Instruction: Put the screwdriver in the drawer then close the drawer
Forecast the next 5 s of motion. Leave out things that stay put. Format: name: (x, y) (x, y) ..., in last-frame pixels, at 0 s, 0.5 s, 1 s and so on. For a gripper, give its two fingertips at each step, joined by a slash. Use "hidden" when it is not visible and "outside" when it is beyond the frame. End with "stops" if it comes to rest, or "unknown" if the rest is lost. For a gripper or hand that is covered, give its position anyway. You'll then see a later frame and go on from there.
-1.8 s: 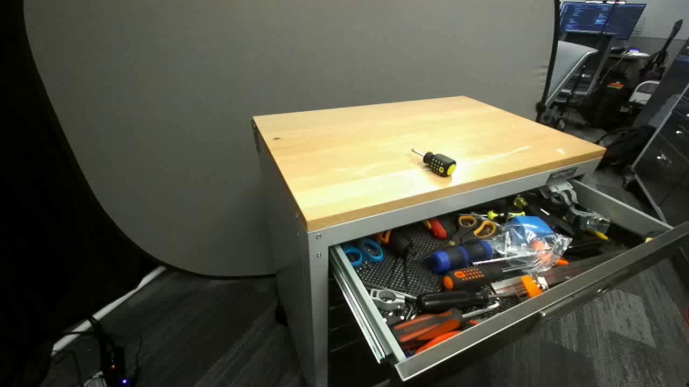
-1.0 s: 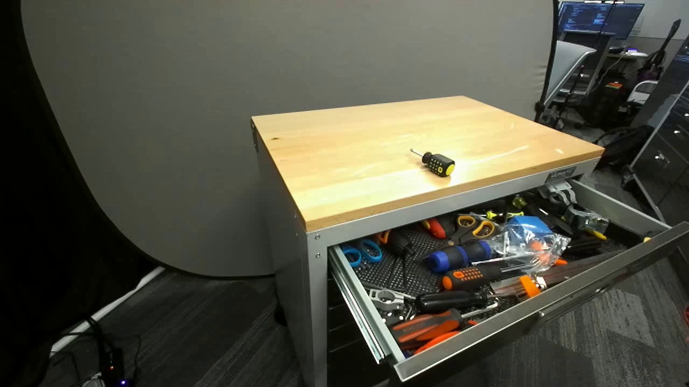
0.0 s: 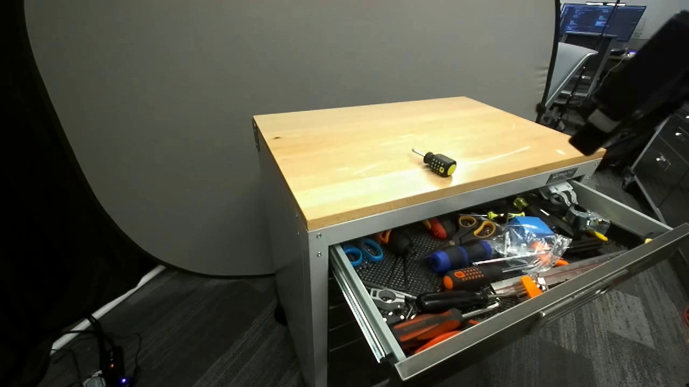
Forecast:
black and yellow stubby screwdriver: (437, 163) (437, 163) (437, 163) (437, 163) (440, 163) (450, 162) (498, 167) (558, 183) (554, 219) (545, 244) (540, 262)
gripper: (632, 128)/(581, 147) (556, 123)/(509, 116) (491, 151)/(449, 143) (467, 151)/(430, 147) (443, 164)/(420, 165) (451, 158)/(437, 159) (489, 167)/(476, 171) (558, 177)/(545, 185) (558, 202)/(544, 210) (571, 195)/(538, 211) (659, 217)/(622, 240)

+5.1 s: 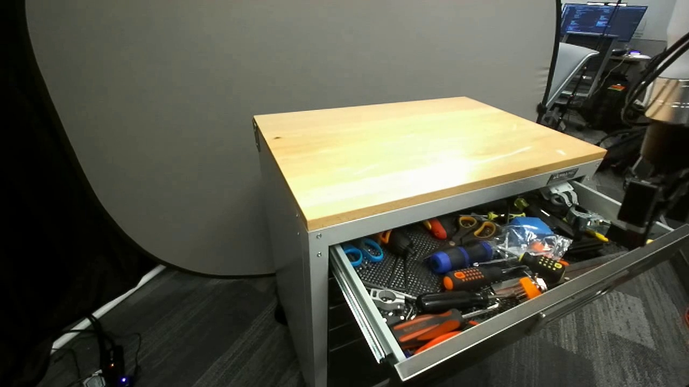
black and yellow stubby screwdriver: (539, 264) (539, 264) (539, 264) (527, 255) (510, 241) (486, 219) hidden hidden hidden hidden hidden
metal tool drawer: (498, 269) (498, 269) (498, 269) (490, 263) (479, 254) (465, 239) (461, 235) stops
gripper: (672, 220)/(635, 243) outside/(675, 291) (664, 286)/(646, 294) (621, 280)/(620, 280) (587, 264)/(586, 264) (531, 228)/(530, 228) (495, 203)/(494, 203) (516, 201)/(515, 201) (544, 223)/(543, 223) (525, 235)/(524, 235) (507, 235)/(507, 235)

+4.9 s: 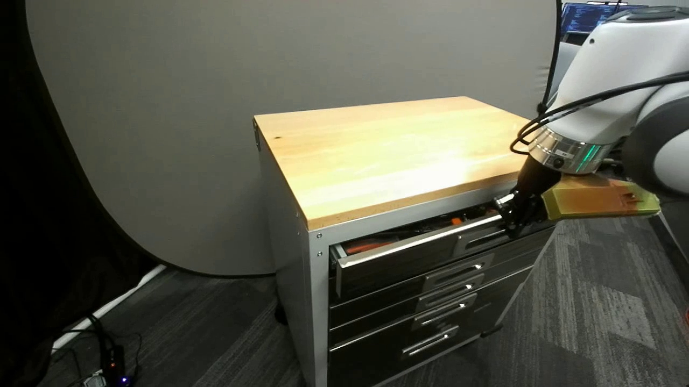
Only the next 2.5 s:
gripper: (510, 236)/(509, 236) (502, 231)/(501, 231) (496, 223)/(495, 223) (493, 216)/(493, 215) (526, 175)/(501, 179) (571, 114)/(533, 132)

